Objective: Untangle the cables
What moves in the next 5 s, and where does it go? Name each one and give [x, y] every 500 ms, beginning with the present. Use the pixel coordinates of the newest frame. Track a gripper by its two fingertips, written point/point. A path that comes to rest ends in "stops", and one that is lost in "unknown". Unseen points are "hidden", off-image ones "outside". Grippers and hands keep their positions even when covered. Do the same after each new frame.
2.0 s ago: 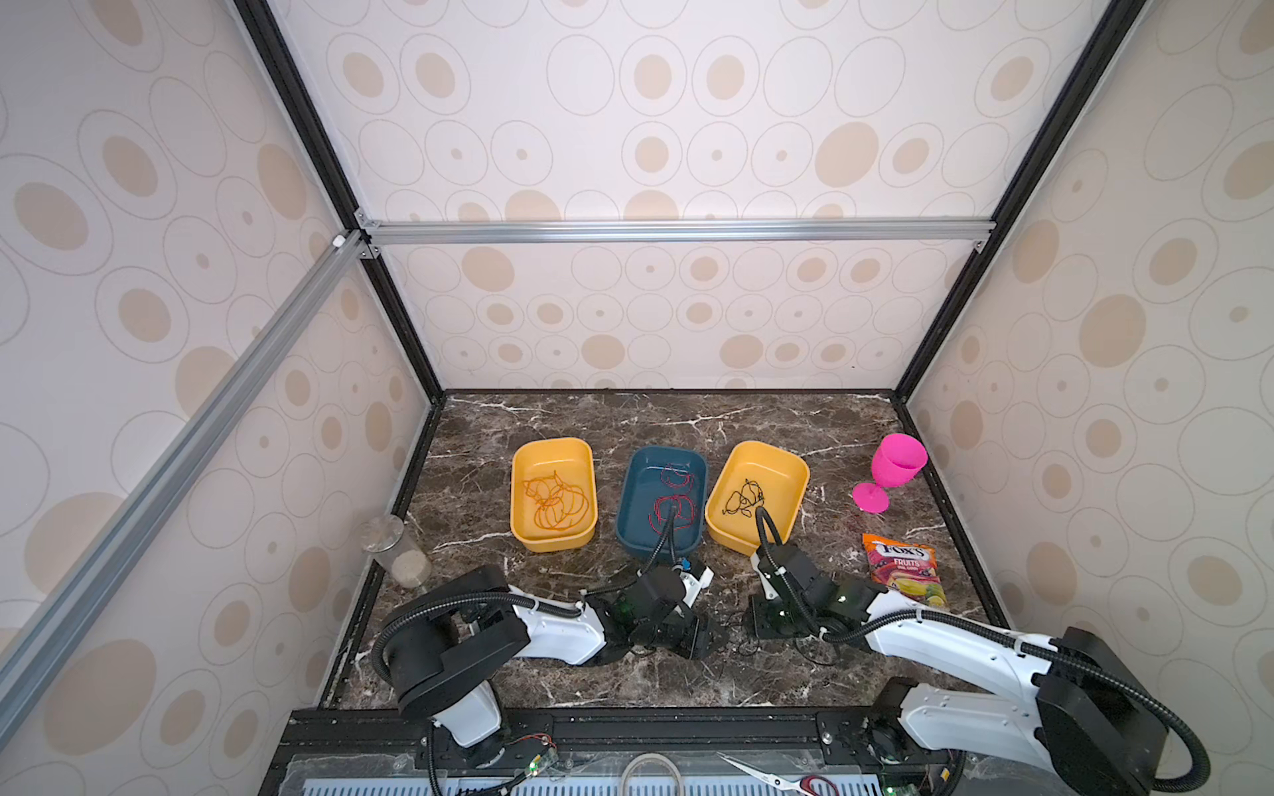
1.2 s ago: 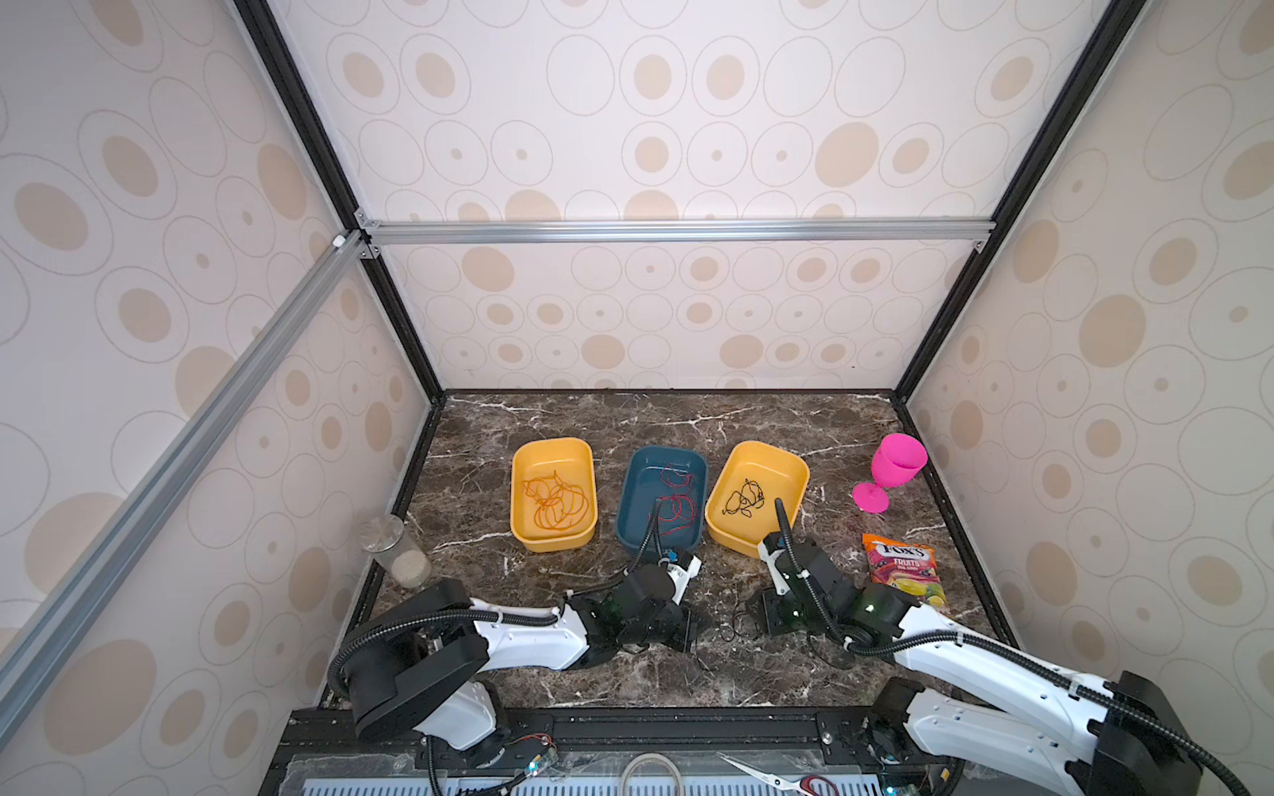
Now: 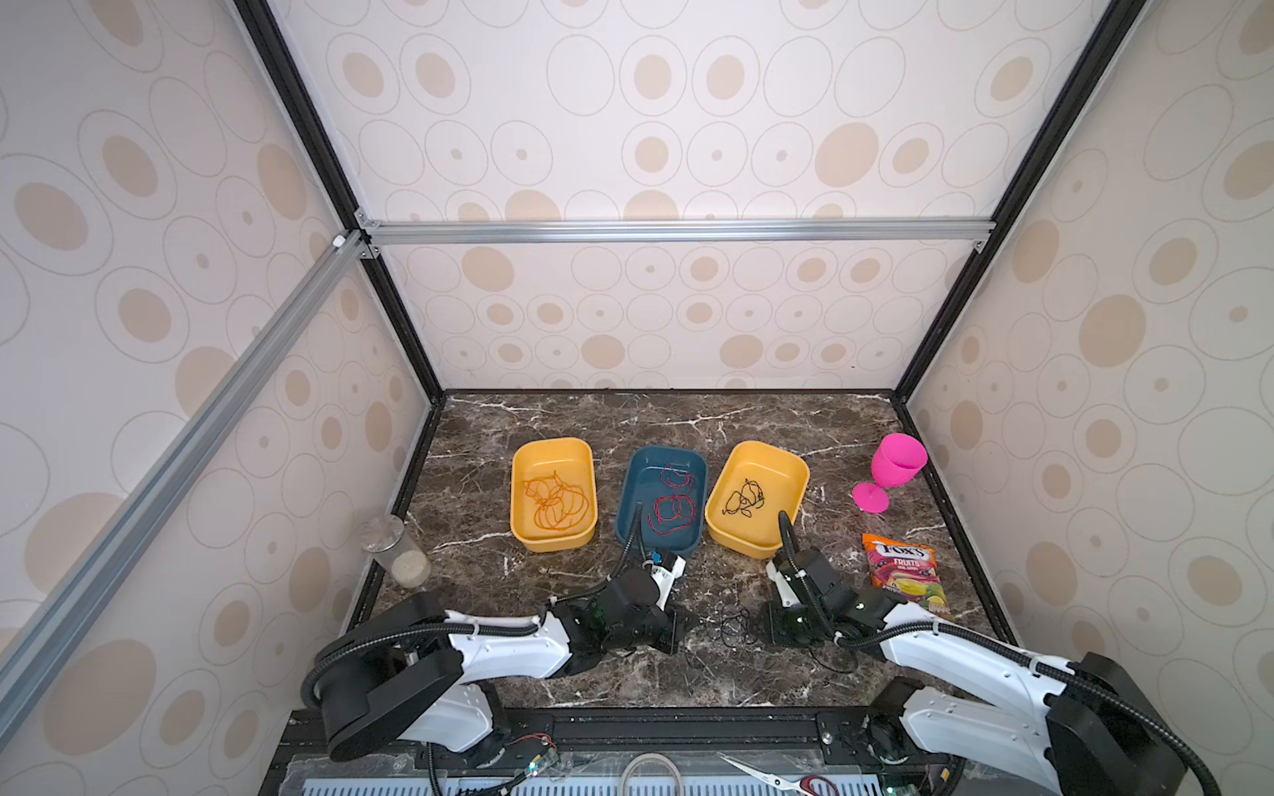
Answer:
thin black cable: [733, 627] [733, 623] [731, 616] [723, 607] [711, 596] [699, 580] [693, 569] [699, 581] [711, 605] stops
robot's left gripper: [698, 621]/[698, 621] [702, 602]/[702, 602] [689, 581]/[690, 581] [650, 560]/[650, 560] [621, 529]/[621, 529] [586, 515]/[586, 515] [570, 512]/[571, 512] [568, 513]/[568, 513] [612, 553]/[612, 553] [596, 569]/[617, 571] [617, 568]/[640, 571]
robot's right gripper: [752, 629]/[766, 630] [741, 620]/[751, 621] [754, 617]/[754, 617] [773, 617]/[773, 617] [786, 617]/[786, 617] [795, 610]/[795, 610] [797, 607]/[797, 607] [795, 604]/[796, 604] [770, 601]/[774, 602] [755, 595]/[766, 597] [709, 582]/[722, 581]

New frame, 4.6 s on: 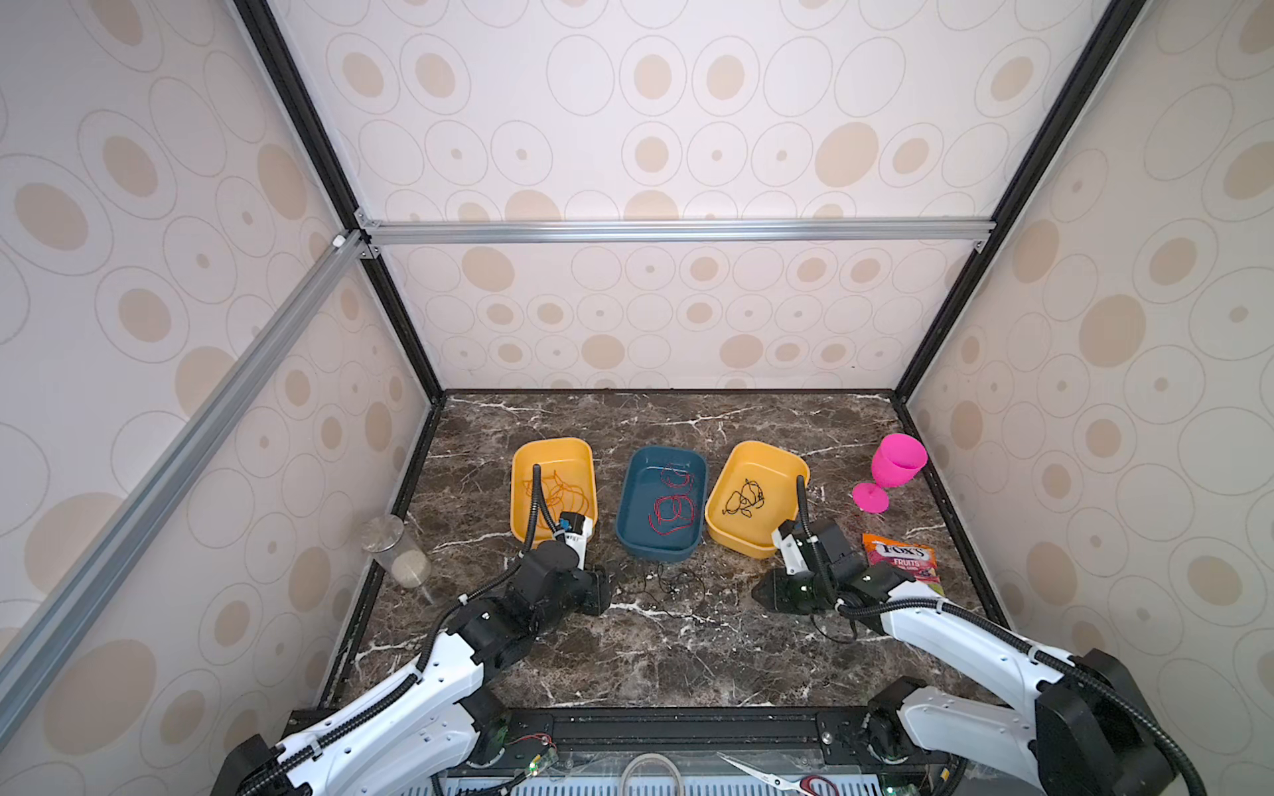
robot's left gripper: [595, 569]/[618, 570] [620, 568]/[643, 572] [644, 576]/[665, 580] [674, 592]/[693, 601] [680, 595]/[700, 605] [699, 596]/[702, 598] [693, 614]/[693, 614] [699, 634]/[700, 634] [706, 606]/[706, 606] [711, 581]/[711, 581] [713, 574]/[713, 574]
robot's right gripper: [753, 593]/[764, 595] [702, 582]/[716, 581] [699, 583]/[700, 583] [701, 570]/[701, 570] [692, 572]/[692, 572] [689, 575]/[689, 575] [713, 567]/[727, 568] [705, 582]/[723, 586] [717, 589]/[728, 588] [700, 579]/[712, 573] [686, 575]/[696, 568]

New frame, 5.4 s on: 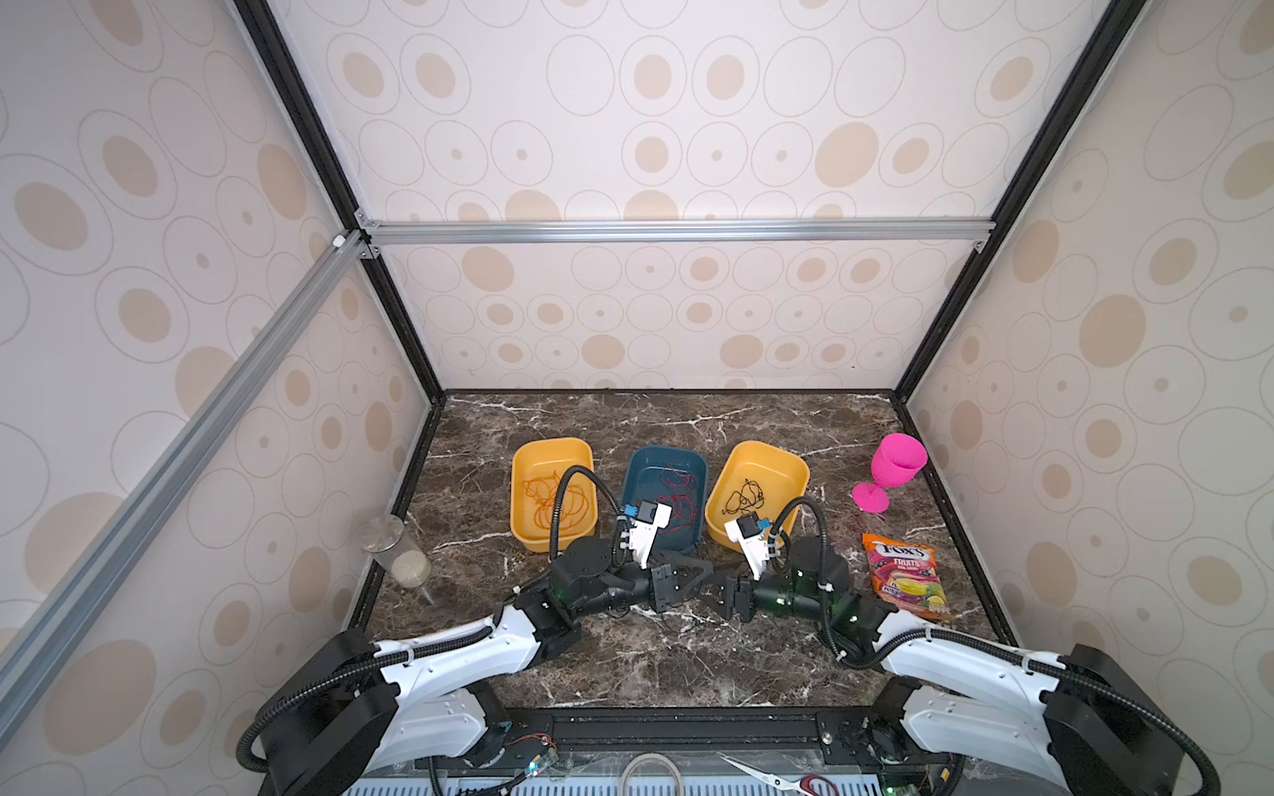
thin black cable: [705, 601] [703, 601] [702, 601] [701, 601] [694, 607] [688, 616] stops
robot's left gripper: [710, 569]/[710, 569] [708, 572]/[708, 572] [704, 577]/[704, 577] [683, 556]/[683, 556] [670, 571]/[670, 571] [662, 623]/[662, 623] stops
robot's right gripper: [689, 587]/[700, 575] [685, 577]/[699, 565] [674, 561]/[681, 555] [698, 575]/[698, 574] [714, 596]/[714, 596] [704, 627]/[707, 626] [699, 625]/[716, 613] [709, 617]/[718, 613] [695, 632]/[708, 626] [681, 624]/[694, 618] [695, 614]/[696, 614]

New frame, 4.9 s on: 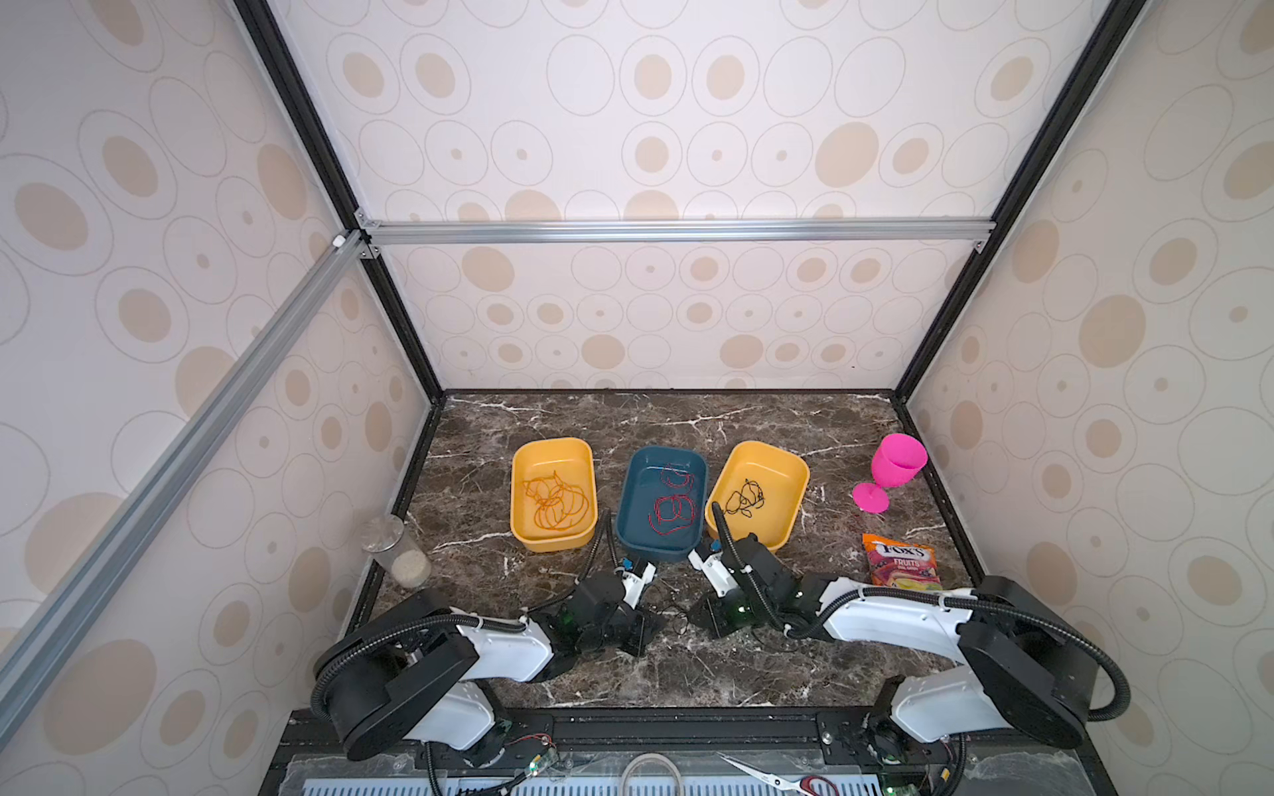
robot's left gripper: [666, 625]/[666, 625] [662, 625]/[662, 625] [660, 625]/[660, 625] [660, 625]/[660, 625] [658, 622]/[658, 622] [659, 620]/[663, 621] [655, 602]/[673, 614] [672, 613]/[686, 627] [682, 617]/[682, 617] [681, 612]/[682, 612] [670, 602]/[670, 602]
robot's right gripper: [689, 618]/[690, 618] [722, 596]/[728, 595] [700, 598]/[714, 594] [686, 615]/[697, 613] [705, 609]/[705, 609] [716, 604]/[716, 604] [708, 627]/[709, 627] [697, 627]/[697, 627] [693, 633]/[700, 627] [702, 635]/[709, 631] [726, 631]/[726, 631]

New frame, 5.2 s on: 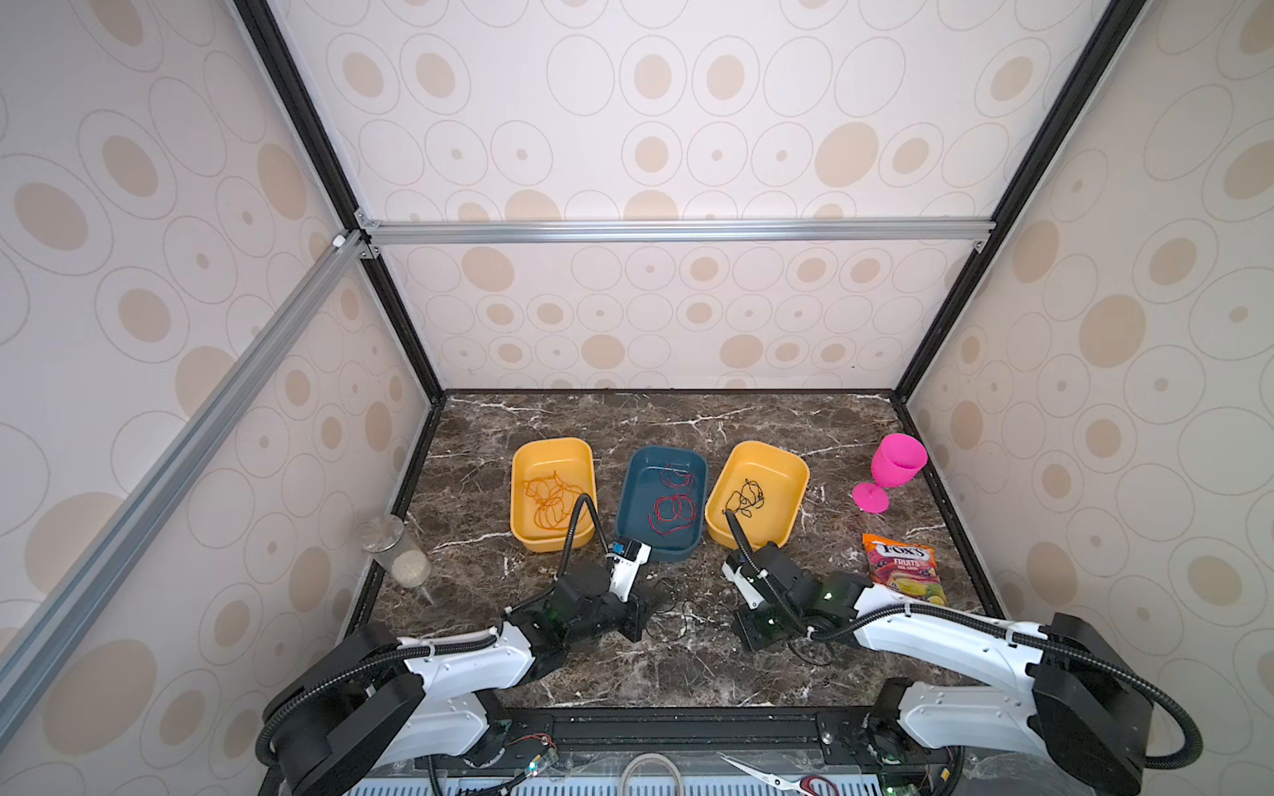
thin black cable: [685, 617] [684, 613] [685, 600] [701, 550] [732, 486] [752, 458] [759, 466] [762, 484] stops
robot's left gripper: [666, 597]/[666, 597] [651, 588]/[651, 588] [653, 572]/[653, 572] [683, 523]/[683, 523] [724, 437]/[724, 437] [762, 373]/[762, 373] [774, 418]/[774, 418] [753, 460]/[756, 461] [729, 469]/[752, 478] [604, 466]/[647, 476] [494, 492]/[542, 488]
robot's right gripper: [735, 629]/[735, 629] [747, 611]/[747, 610] [734, 614]/[742, 610] [736, 600]/[757, 590] [759, 563]/[781, 562] [798, 531]/[821, 536] [808, 536]/[833, 542] [805, 540]/[830, 548] [806, 537]/[832, 545] [805, 513]/[840, 518] [810, 495]/[859, 497]

